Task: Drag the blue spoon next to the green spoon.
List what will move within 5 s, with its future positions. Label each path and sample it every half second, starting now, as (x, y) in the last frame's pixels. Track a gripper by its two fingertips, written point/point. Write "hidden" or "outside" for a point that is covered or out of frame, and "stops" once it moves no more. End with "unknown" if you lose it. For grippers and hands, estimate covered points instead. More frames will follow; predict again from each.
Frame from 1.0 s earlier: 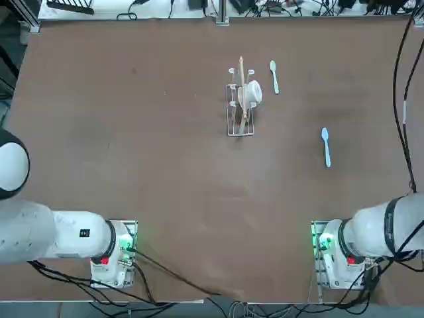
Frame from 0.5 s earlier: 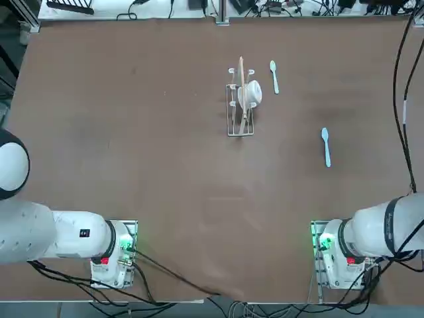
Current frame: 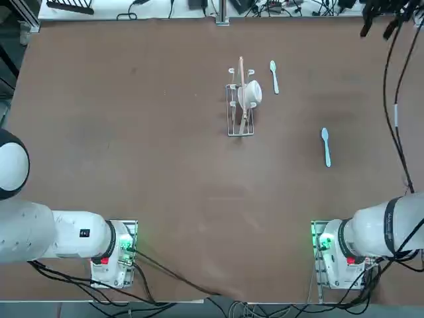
blue spoon: (326, 147) (326, 147) (326, 147) (326, 147) (326, 147) (326, 147) (326, 146) (326, 145) (324, 142) (322, 132) (321, 105)
right gripper: (362, 36)/(386, 38) (342, 72)/(361, 75) (325, 113)/(342, 115) (319, 135)/(334, 137) (318, 139)/(333, 141) (319, 142)/(332, 144) (321, 142)/(330, 143) (323, 141)/(328, 142) (322, 138)/(326, 138) (320, 128)/(324, 128) (319, 101)/(323, 101)

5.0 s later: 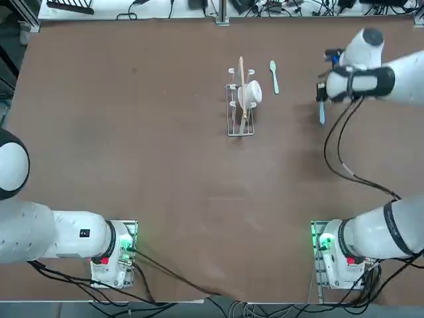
blue spoon: (321, 105) (313, 73) (305, 61) (298, 68) (291, 74) stops
right gripper: (319, 101)/(323, 101) (310, 70)/(315, 70) (302, 59)/(307, 59) (295, 66)/(300, 66) (288, 73)/(293, 73) (286, 73)/(294, 73) (288, 59)/(302, 59) (291, 46)/(307, 46) outside (383, 15)/(408, 18) (372, 20)/(397, 21)

